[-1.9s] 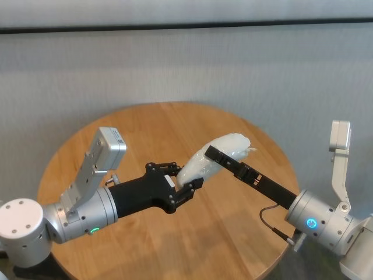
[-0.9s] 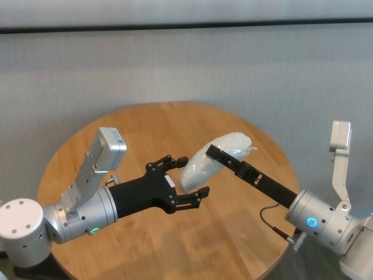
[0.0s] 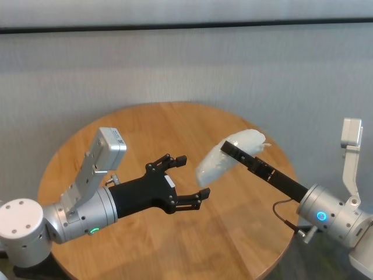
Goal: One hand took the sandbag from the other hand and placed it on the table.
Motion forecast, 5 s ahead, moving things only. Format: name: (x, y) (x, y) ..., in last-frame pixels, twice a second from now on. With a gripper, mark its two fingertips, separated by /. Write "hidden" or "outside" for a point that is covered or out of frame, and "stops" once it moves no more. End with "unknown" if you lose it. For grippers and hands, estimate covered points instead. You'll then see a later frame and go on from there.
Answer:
white plastic-wrapped sandbag: (230, 156) (240, 155) (245, 154) (251, 154) (260, 153) (267, 154) (272, 157) (271, 161) (269, 167) (269, 169) (266, 172)
robot's left gripper: (190, 150)/(212, 181) (178, 145)/(203, 173) (146, 140)/(176, 159) (127, 137)/(160, 152) (126, 130)/(160, 146) stops
robot's right gripper: (226, 139)/(233, 144) (237, 138)/(244, 143) (243, 138)/(250, 143) (248, 138)/(256, 143) (256, 138)/(263, 143) (262, 138)/(271, 143) (266, 143)/(276, 146) (263, 148)/(275, 149) (259, 154)/(272, 154) (258, 158)/(271, 157) (256, 161)/(269, 159)

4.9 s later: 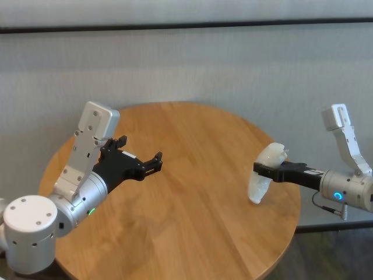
white plastic-wrapped sandbag: (266, 172) (266, 172) (257, 167) (245, 166) (231, 176) stops
robot's left gripper: (126, 129)/(160, 145) (126, 129)/(160, 145) (126, 129)/(160, 145) (126, 129)/(160, 145) (126, 129)/(160, 145) (123, 129)/(157, 145) (107, 126)/(142, 140) (99, 120)/(136, 134) (89, 123)/(126, 135) (80, 127)/(117, 139) (79, 126)/(116, 138)
robot's right gripper: (256, 161)/(269, 159) (255, 162)/(270, 159) (253, 162)/(273, 159) (252, 162)/(275, 159) (252, 162)/(275, 159) (251, 161)/(273, 158) (235, 151)/(258, 145) (207, 138)/(233, 126) (178, 134)/(205, 119) (163, 132)/(190, 116) (158, 131)/(185, 115)

